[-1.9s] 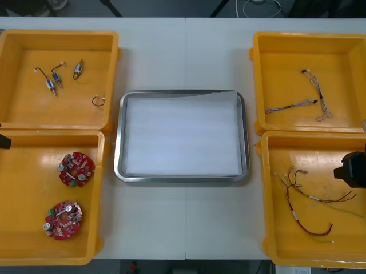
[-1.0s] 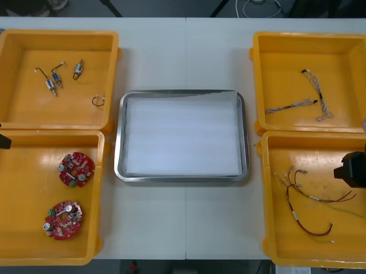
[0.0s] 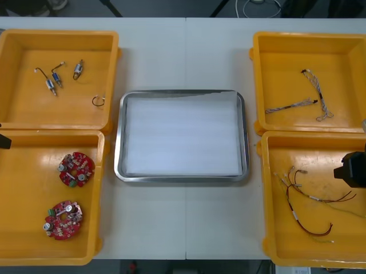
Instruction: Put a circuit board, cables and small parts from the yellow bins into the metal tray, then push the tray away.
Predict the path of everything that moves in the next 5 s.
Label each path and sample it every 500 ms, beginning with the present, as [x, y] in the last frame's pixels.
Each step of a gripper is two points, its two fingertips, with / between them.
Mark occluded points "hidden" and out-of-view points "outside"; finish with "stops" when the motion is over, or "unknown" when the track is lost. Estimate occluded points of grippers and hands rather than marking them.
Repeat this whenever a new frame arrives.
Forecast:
round red circuit board: [63, 220] [63, 220] [63, 220] [63, 220] [63, 220] [63, 220] [63, 220] [63, 220] [63, 220] [63, 220] [52, 212]
red, black and yellow cable: [319, 197] [319, 197] [319, 197] [319, 197] [319, 197] [319, 197] [319, 197] [319, 197] [319, 197] [319, 197] [333, 193]
robot's left gripper: [10, 145]/outside [10, 145]/outside [10, 145]/outside [10, 146]/outside [14, 158]/outside [36, 173]/[16, 174] [56, 191]/[39, 192] [69, 202]/[52, 201] [78, 208]/[61, 206] [78, 212]/[62, 210] [76, 211]/[70, 210]
robot's right gripper: [335, 175]/[357, 177] [335, 175]/[357, 177] [335, 175]/[357, 177] [335, 174]/[357, 176] [333, 172]/[354, 173] [329, 180]/[348, 174] [321, 193]/[335, 182] [314, 197]/[325, 183] [317, 207]/[325, 192] [316, 206]/[321, 197] [319, 200]/[319, 200]

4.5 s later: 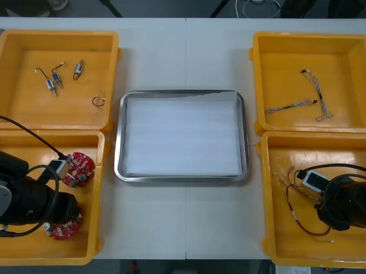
round red circuit board: [63, 220] [52, 212] [40, 205] [34, 190] [54, 166] [101, 152] [138, 151] [148, 154] stops
red, black and yellow cable: [319, 197] [333, 193] [348, 189] [357, 180] [353, 168] [346, 167] [346, 167] [346, 167] [341, 166] [314, 155] [265, 138]
robot's left gripper: [78, 212]/[62, 210] [76, 211]/[70, 210] [65, 203]/[60, 203] [44, 184]/[38, 183] [69, 154]/[63, 152] [115, 140]/[109, 139] [152, 144]/[147, 143] [159, 147]/[153, 146] [165, 148]/[148, 145] [157, 138]/[138, 135] [113, 103]/[92, 103]
robot's right gripper: [316, 206]/[321, 197] [319, 200]/[319, 200] [343, 194]/[343, 193] [363, 191]/[363, 191] [354, 171]/[354, 171] [345, 171]/[346, 171] [345, 171]/[346, 171] [345, 172]/[345, 172] [342, 172]/[342, 172] [319, 157]/[319, 157] [262, 138]/[262, 138]

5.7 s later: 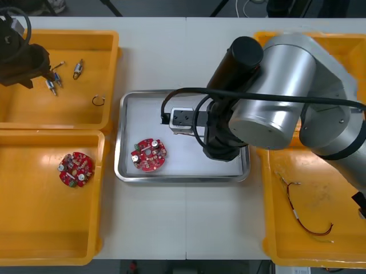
red, black and yellow cable: [210, 138] [205, 146] [200, 153] [197, 158] stops
silver solenoid with black lead: [49, 83] [49, 83] [49, 83] [49, 83] [50, 83] [50, 82] [51, 82] [51, 82] [49, 83] [48, 82] [70, 75]
robot's left gripper: [54, 80]/[35, 86] [46, 72]/[30, 80] [51, 77]/[36, 84] [54, 84]/[38, 91] [54, 86]/[38, 92] [54, 85]/[39, 92] [57, 83]/[42, 90] [60, 86]/[46, 92] [55, 88]/[50, 90] [51, 88]/[45, 89] [79, 80]/[72, 81]
robot's right gripper: [211, 138]/[211, 138] [199, 151]/[199, 151] [200, 163]/[200, 153] [204, 157]/[205, 138] [225, 132]/[230, 112] [257, 100]/[269, 82] [313, 85]/[332, 71] [335, 103]/[354, 94] [329, 105]/[347, 100] [319, 103]/[336, 100] [314, 110]/[331, 108]

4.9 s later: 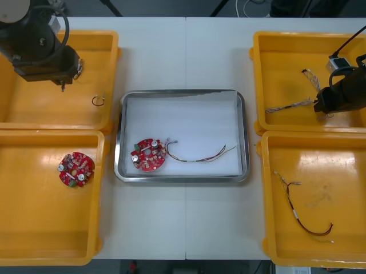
silver solenoid with black lead: [61, 75] [110, 86] [142, 108] [141, 115] stops
grey twisted wire bundle: [320, 95] [320, 95] [321, 95] [329, 93] [341, 82] [330, 68] [290, 69] [242, 89] [205, 107] [201, 120] [201, 126]
robot's left gripper: [70, 82]/[64, 83] [120, 96]/[113, 98] [152, 114]/[146, 115] [147, 120]/[141, 121] [153, 120]/[136, 122] [150, 119]/[131, 120] [117, 83]/[96, 89] [70, 73]/[52, 83] [60, 62]/[46, 73] [62, 67]/[49, 79] [65, 69]/[54, 80]
robot's right gripper: [315, 110]/[331, 108] [312, 106]/[329, 104] [320, 105]/[321, 105] [330, 106]/[331, 106] [345, 92]/[345, 92] [340, 72]/[340, 72] [297, 66]/[298, 66] [251, 92]/[251, 92] [206, 106]/[206, 105] [205, 121]/[205, 120] [210, 129]/[210, 118]

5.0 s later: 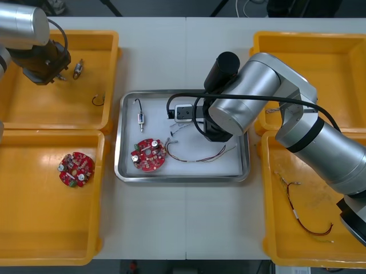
blue solenoid with black lead: [56, 74] [56, 74] [56, 74] [56, 74] [56, 73] [69, 61] [116, 71] [158, 103] [162, 114] [164, 118] [165, 119]
robot's left gripper: [65, 69]/[54, 80] [65, 71]/[53, 82] [65, 70]/[53, 81] [62, 74]/[58, 77] [62, 78]/[57, 81] [72, 61]/[66, 64] [121, 72]/[115, 75] [162, 104]/[156, 106] [166, 117]/[160, 117] [166, 120]/[157, 119] [171, 120]/[153, 119]
robot's right gripper: [210, 129]/[210, 118] [213, 137]/[212, 118] [237, 131]/[243, 112] [264, 111]/[282, 101] [301, 123]/[323, 118] [337, 143]/[360, 142] [337, 162]/[360, 163] [336, 166]/[359, 166] [335, 166]/[357, 167] stops

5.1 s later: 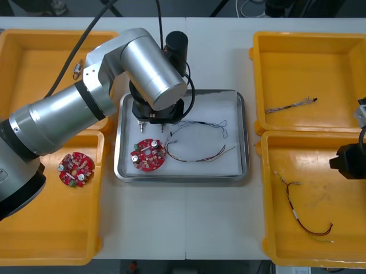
round red circuit board: [149, 155] [149, 155] [149, 155] [149, 155] [149, 155] [149, 155] [149, 153] [148, 147] [147, 141] [148, 132] [151, 119]
red, black and yellow cable: [197, 158] [197, 158] [197, 158] [197, 158] [197, 158] [197, 158] [197, 156] [196, 150] [196, 143] [196, 133] [198, 119]
silver solenoid with black lead: [141, 117] [141, 117] [141, 117] [141, 117] [141, 117] [141, 117] [141, 116] [140, 110] [140, 104] [141, 96] [144, 85]
grey twisted wire bundle: [201, 126] [201, 126] [201, 126] [201, 126] [201, 126] [201, 126] [201, 124] [200, 119] [199, 113] [199, 104] [201, 92]
blue solenoid with black lead: [165, 119] [165, 119] [165, 119] [165, 119] [165, 119] [165, 119] [165, 118] [164, 112] [163, 106] [163, 97] [166, 86]
metal tray with white liner: [182, 136] [182, 136] [182, 136] [182, 136] [182, 136] [182, 136] [182, 135] [181, 128] [180, 122] [181, 113] [184, 99]
robot's left gripper: [170, 119]/[153, 118] [149, 107]/[128, 107] [78, 104]/[56, 105] [27, 130]/[4, 134] [18, 161]/outside [14, 163]/outside stops
robot's right gripper: [331, 165]/[352, 164] [291, 150]/[309, 142] [240, 157]/[253, 141] [209, 181]/[217, 160] [192, 186]/[194, 165] [190, 189]/[192, 169] [183, 187]/[185, 168] [183, 182]/[183, 176] [181, 175]/[182, 169] [180, 156]/[180, 151] [188, 129]/[188, 124]

